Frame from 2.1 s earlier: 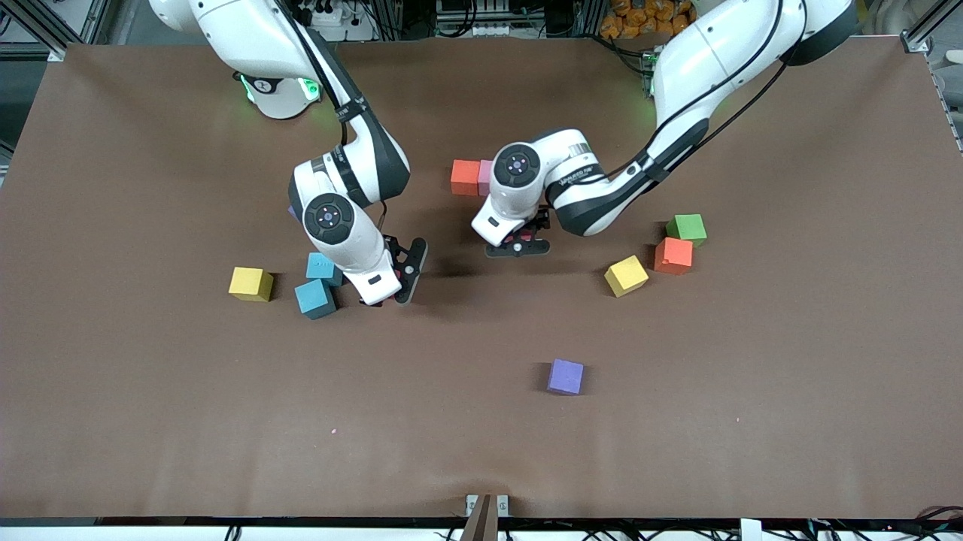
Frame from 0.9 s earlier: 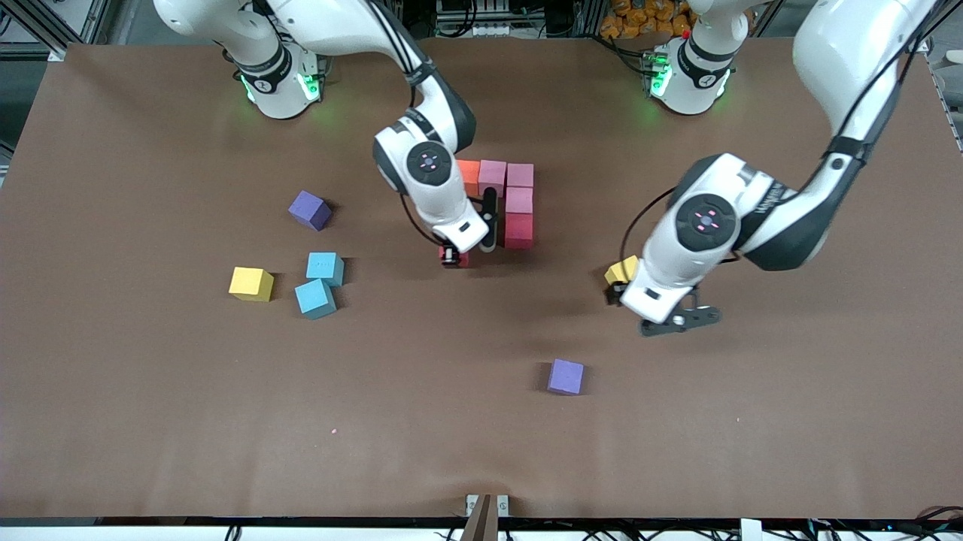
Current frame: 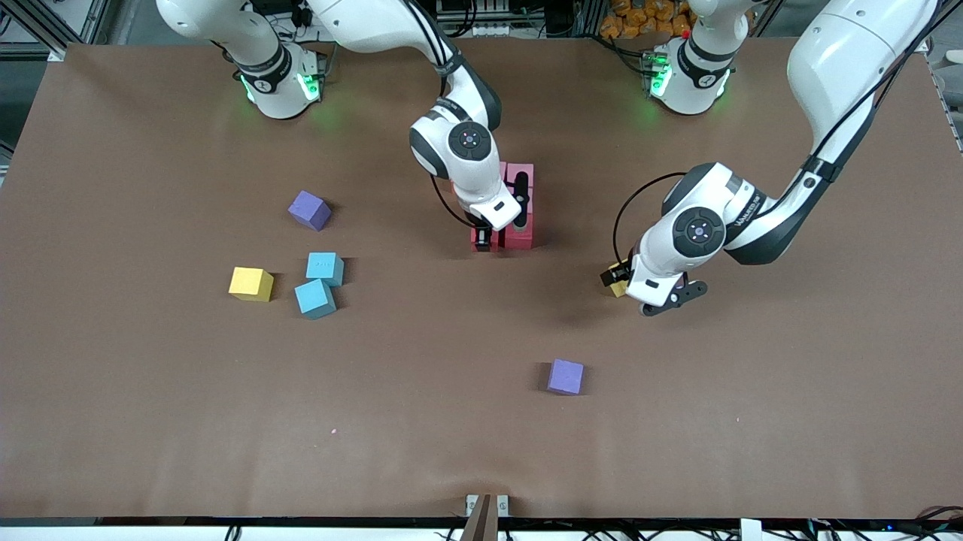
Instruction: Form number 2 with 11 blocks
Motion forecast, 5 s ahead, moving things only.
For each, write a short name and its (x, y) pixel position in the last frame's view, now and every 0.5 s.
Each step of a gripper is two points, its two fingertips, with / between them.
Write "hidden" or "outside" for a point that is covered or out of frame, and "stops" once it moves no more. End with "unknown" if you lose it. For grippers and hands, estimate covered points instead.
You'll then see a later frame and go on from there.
yellow block: (626, 275) (626, 275) (626, 275) (626, 275) (626, 277) (617, 286) (572, 279) (519, 260) (483, 235) (468, 221) (466, 219)
robot's left gripper: (613, 280)/(650, 264) (618, 278)/(655, 263) (617, 281)/(653, 265) (614, 284)/(648, 267) (617, 282)/(639, 271) (611, 291)/(631, 278) (570, 289)/(587, 273) (511, 265)/(526, 247) (476, 239)/(490, 221) (457, 220)/(469, 200) (456, 213)/(465, 192)
robot's right gripper: (486, 246)/(487, 225) (488, 245)/(489, 223) (490, 242)/(492, 220) (492, 241)/(494, 218) (493, 246)/(496, 212) (469, 255)/(477, 218) (380, 310)/(402, 273) (301, 330)/(336, 302) (283, 321)/(321, 303) (292, 315)/(331, 302) (304, 308)/(341, 295)

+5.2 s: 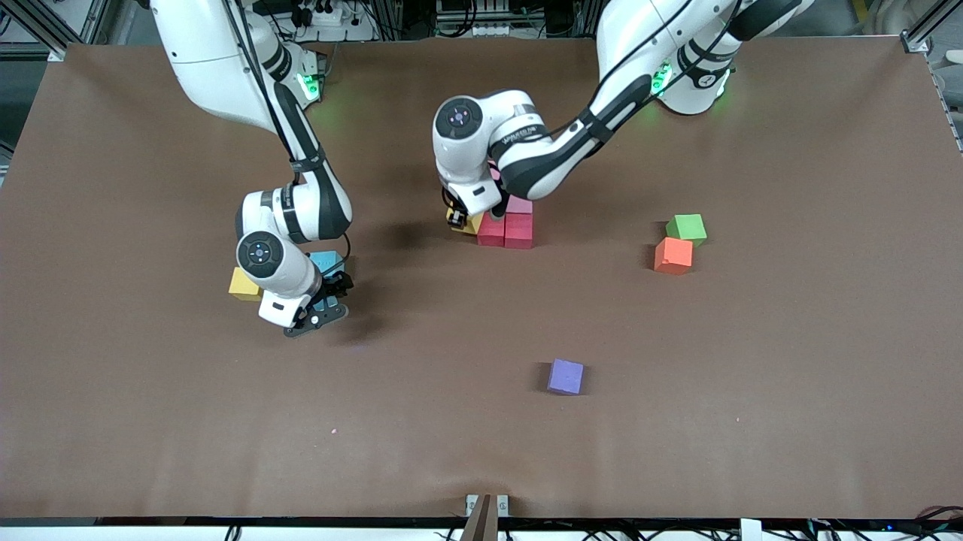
teal block: (315, 299) (315, 299) (315, 299) (315, 299) (316, 299) (321, 300) (332, 299) (339, 299) (344, 298) (348, 297) (357, 293)
robot's left gripper: (461, 223)/(467, 201) (451, 231)/(454, 209) (447, 234)/(449, 211) (451, 238)/(451, 216) (453, 238)/(453, 216) (457, 240)/(457, 218) (459, 240)/(459, 218) (460, 238)/(461, 217) (462, 240)/(462, 218) (462, 243)/(462, 214) (457, 243)/(456, 206)
robot's right gripper: (305, 308)/(342, 293) (299, 307)/(335, 291) (301, 307)/(337, 290) (308, 306)/(334, 294) (312, 306)/(333, 296) (316, 307)/(337, 297) (328, 304)/(350, 295) (338, 301)/(360, 293) (340, 300)/(363, 293) (343, 299)/(365, 292) (348, 297)/(370, 290)

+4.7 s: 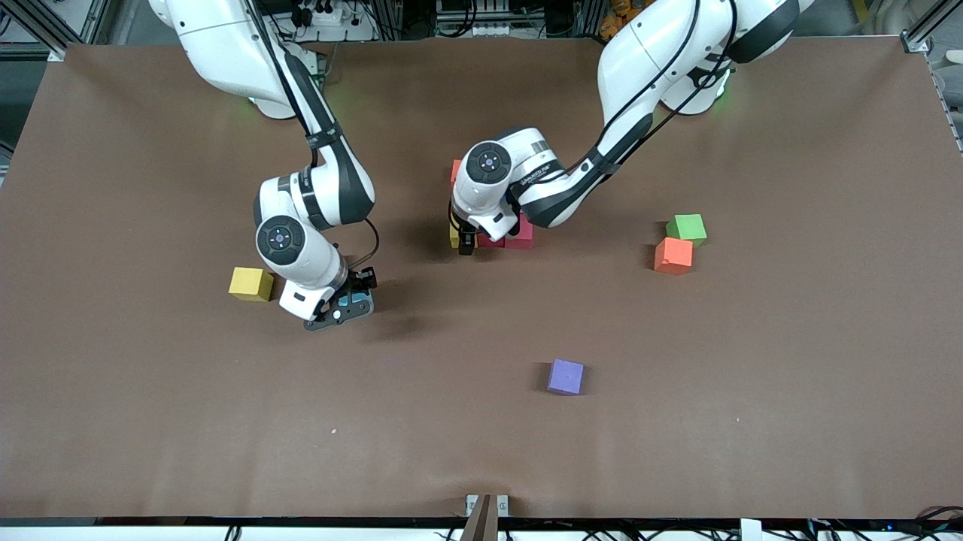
teal block: (349, 296) (361, 292) (391, 282) (430, 270) (457, 261) (461, 258) stops
robot's left gripper: (462, 245)/(462, 210) (455, 242)/(454, 205) (481, 268)/(482, 229) (550, 314)/(563, 273) (603, 321)/(630, 286) (636, 316)/(673, 291) (651, 307)/(696, 296) (649, 311)/(696, 312) (602, 343)/(648, 353) (562, 371)/(605, 385) (551, 378)/(592, 393)
robot's right gripper: (343, 299)/(365, 292) (354, 294)/(377, 288) (385, 284)/(408, 281) (425, 274)/(447, 272) (449, 264)/(471, 262) (454, 257)/(476, 256) (454, 257)/(475, 255) (450, 256)/(477, 254) (444, 257)/(482, 255) (426, 261)/(466, 259) (362, 280)/(403, 273)

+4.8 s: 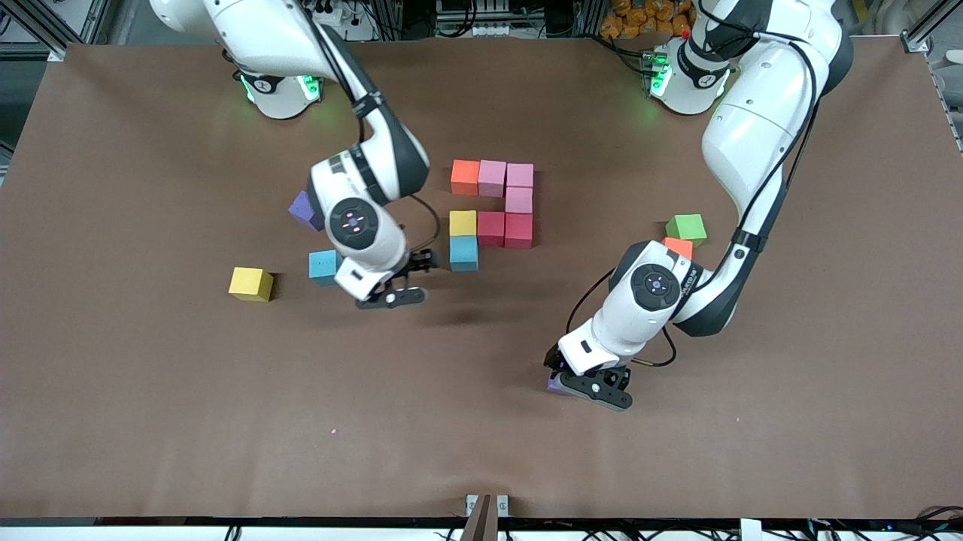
purple block: (566, 377) (566, 377) hidden hidden hidden hidden (479, 298) (476, 297) (472, 295) (467, 288) (464, 281)
robot's left gripper: (554, 377)/(596, 393) (550, 377)/(591, 390) (547, 374)/(588, 387) (547, 373)/(576, 382) (540, 374)/(563, 378) (510, 349)/(534, 347) (469, 314)/(492, 309) (463, 303)/(486, 299) (459, 297)/(481, 293) (453, 289)/(475, 286) (450, 282)/(472, 280)
robot's right gripper: (384, 273)/(425, 268) (315, 286)/(355, 275) (305, 284)/(343, 274) (304, 279)/(342, 270) (309, 276)/(346, 267) (309, 275)/(346, 266) (309, 275)/(346, 265) (310, 274)/(347, 265) (310, 274)/(347, 265) (310, 274)/(347, 265) (318, 273)/(342, 268)

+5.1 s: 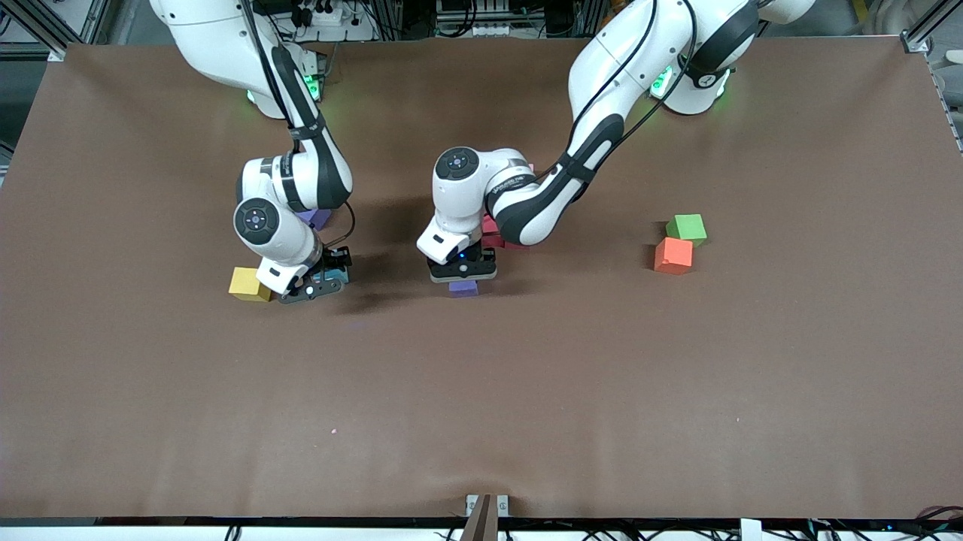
teal block: (330, 270) (337, 274) (343, 277) (371, 277) (436, 274) (475, 277) (487, 278) stops
robot's left gripper: (450, 282)/(473, 280) (447, 280)/(478, 277) (441, 281)/(481, 278) (468, 298)/(510, 289) (555, 310)/(596, 295) (617, 283)/(656, 268) (653, 272)/(694, 265) (662, 252)/(703, 255) (660, 253)/(700, 257) (660, 254)/(698, 257) (667, 262)/(691, 263)
robot's right gripper: (319, 274)/(342, 268) (326, 276)/(349, 269) (329, 278)/(352, 271) (348, 279)/(370, 270) (416, 284)/(437, 269) (461, 286)/(477, 268) (487, 287)/(497, 266) (496, 285)/(502, 262) (497, 287)/(501, 264) stops

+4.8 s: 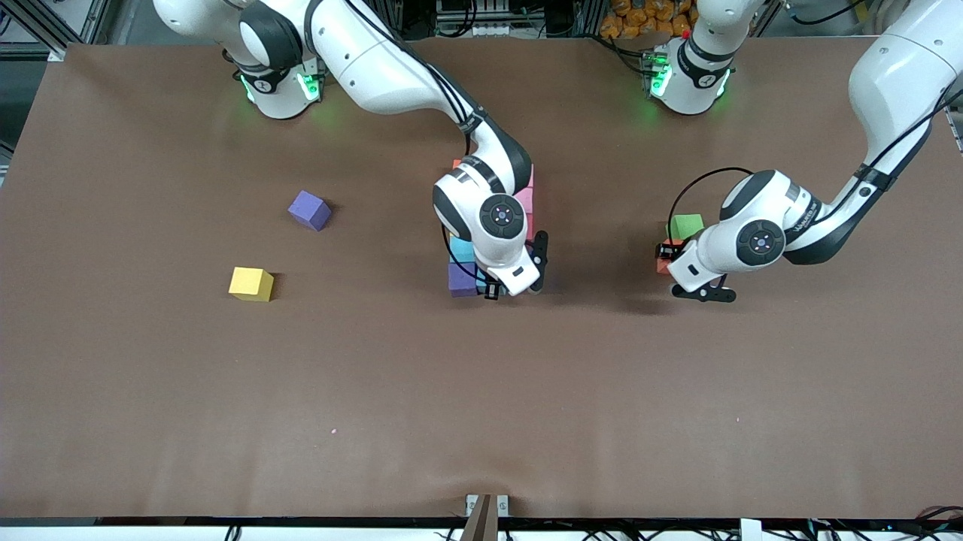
orange block: (673, 255) (662, 267) (652, 279) (640, 288) (624, 290) (607, 292) (589, 292) (562, 290) (548, 293) (535, 291) (527, 284)
robot's left gripper: (664, 256)/(690, 258) (671, 281)/(695, 280) (656, 291)/(678, 282) (631, 297)/(650, 281) (617, 302)/(633, 282) (595, 307)/(607, 286) (585, 305)/(591, 282) (560, 303)/(563, 280) (547, 314)/(547, 291) (531, 303)/(531, 280) (524, 297)/(524, 275)
robot's right gripper: (492, 290)/(495, 268) (492, 290)/(494, 268) (492, 290)/(493, 267) (491, 296)/(493, 260) (498, 289)/(498, 251) (479, 304)/(484, 265) (387, 365)/(400, 321) (243, 391)/(271, 346) (192, 379)/(224, 337) (191, 337)/(222, 298) (191, 305)/(221, 266)

